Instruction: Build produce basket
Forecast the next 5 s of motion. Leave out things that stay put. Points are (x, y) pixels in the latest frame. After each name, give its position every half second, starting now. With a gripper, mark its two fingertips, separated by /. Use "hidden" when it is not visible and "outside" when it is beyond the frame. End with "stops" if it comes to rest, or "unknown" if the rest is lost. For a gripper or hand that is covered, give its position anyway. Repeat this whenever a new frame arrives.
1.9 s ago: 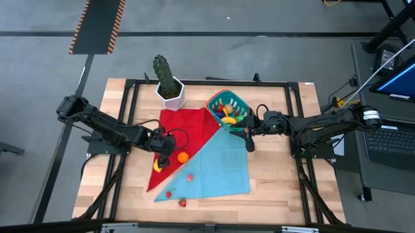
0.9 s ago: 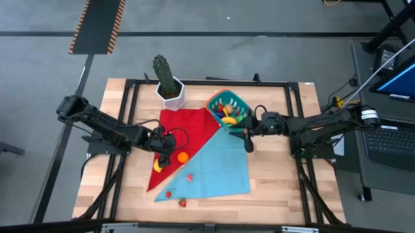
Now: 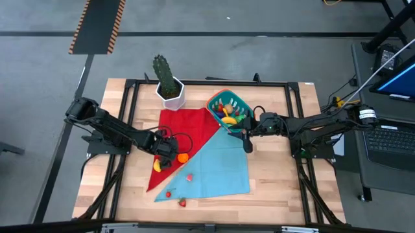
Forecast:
robot's left gripper: (171, 147)/(172, 153) (172, 148)/(173, 154) (172, 147)/(173, 154) (171, 148)/(172, 154) (171, 148)/(172, 154) (171, 147)/(173, 153) (172, 149)/(172, 151) (172, 149)/(172, 151) (172, 149)/(173, 152) (169, 143)/(169, 145) (166, 138)/(166, 140)

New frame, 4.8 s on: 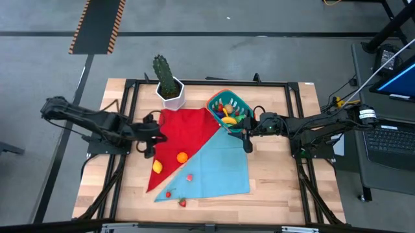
small dark blueberry: (165, 139) (168, 138) (171, 138) (177, 136) (192, 128) (209, 122) (223, 119) (226, 115) (227, 112) hidden hidden
robot's left gripper: (165, 137)/(166, 140) (169, 141)/(168, 143) (171, 143)/(170, 146) (175, 133)/(175, 136) (187, 128)/(187, 130) (210, 121)/(210, 123) (224, 119)/(225, 121) (226, 113)/(227, 115) (226, 111)/(227, 114) (226, 110)/(226, 112) (231, 112)/(231, 115)
robot's right gripper: (228, 134)/(228, 128) (227, 133)/(228, 127) (236, 138)/(236, 133) (236, 130)/(236, 125) (237, 128)/(237, 123) (242, 127)/(242, 122) (244, 128)/(244, 123) stops

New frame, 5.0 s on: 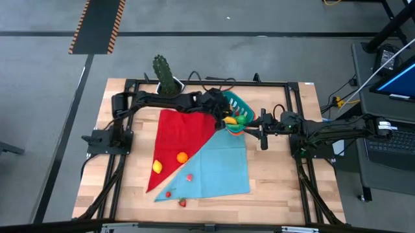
robot's left gripper: (231, 112)/(231, 115) (232, 114)/(232, 117) (232, 112)/(233, 118) (230, 107)/(230, 113) (219, 117)/(219, 123) (194, 130)/(195, 136) (179, 141)/(178, 148) (176, 145)/(175, 152) (176, 142)/(175, 153) stops
robot's right gripper: (244, 130)/(244, 125) (244, 130)/(244, 126) (244, 131)/(244, 126) (244, 131)/(244, 126) (243, 133)/(243, 128) (236, 137)/(236, 132) (220, 141)/(220, 135) stops

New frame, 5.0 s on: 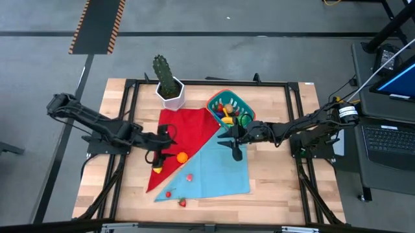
robot's left gripper: (177, 144)/(176, 155) (183, 149)/(181, 159) (182, 150)/(180, 160) (182, 152)/(181, 162) stops
robot's right gripper: (218, 143)/(218, 138) (231, 141)/(231, 136) stops

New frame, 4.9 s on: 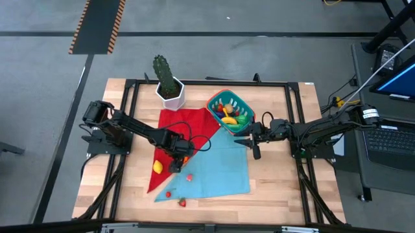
toy orange: (184, 157) (184, 157) (184, 157) (184, 157) (184, 157) (182, 156) (183, 147) (189, 144) (196, 142) stops
robot's left gripper: (183, 152)/(181, 163) (184, 152)/(182, 163) (183, 152)/(182, 163) (183, 152)/(182, 162) (183, 152)/(182, 162) (182, 152)/(182, 161) (183, 141)/(182, 152) (197, 139)/(195, 149) (199, 139)/(197, 149) stops
robot's right gripper: (234, 141)/(234, 136) (234, 141)/(234, 136) (234, 142)/(234, 136) (234, 142)/(234, 136) (234, 142)/(234, 137) (234, 142)/(234, 136) (235, 142)/(234, 137) (234, 141)/(233, 135) (231, 138)/(230, 132) (219, 138)/(219, 127) (209, 147)/(206, 137)

